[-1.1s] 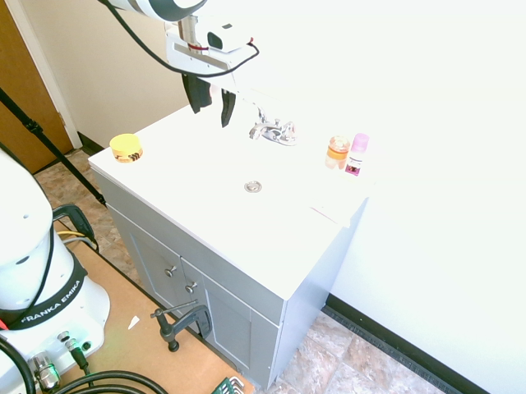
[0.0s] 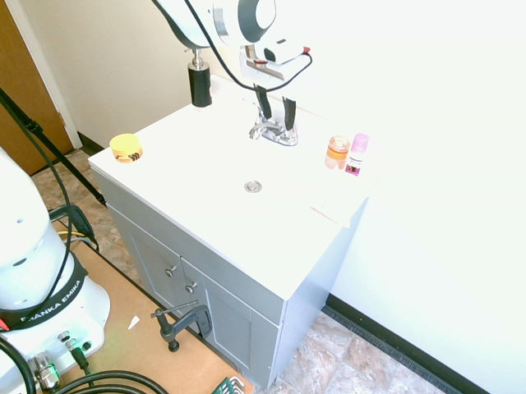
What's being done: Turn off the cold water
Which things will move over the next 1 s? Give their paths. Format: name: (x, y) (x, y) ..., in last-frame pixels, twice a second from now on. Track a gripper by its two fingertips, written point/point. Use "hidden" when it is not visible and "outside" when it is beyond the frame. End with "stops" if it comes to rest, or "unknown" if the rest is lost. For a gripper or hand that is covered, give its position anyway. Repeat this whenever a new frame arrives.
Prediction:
gripper: (288, 118)/(270, 108) (298, 134)/(280, 123) (316, 132)/(298, 122)

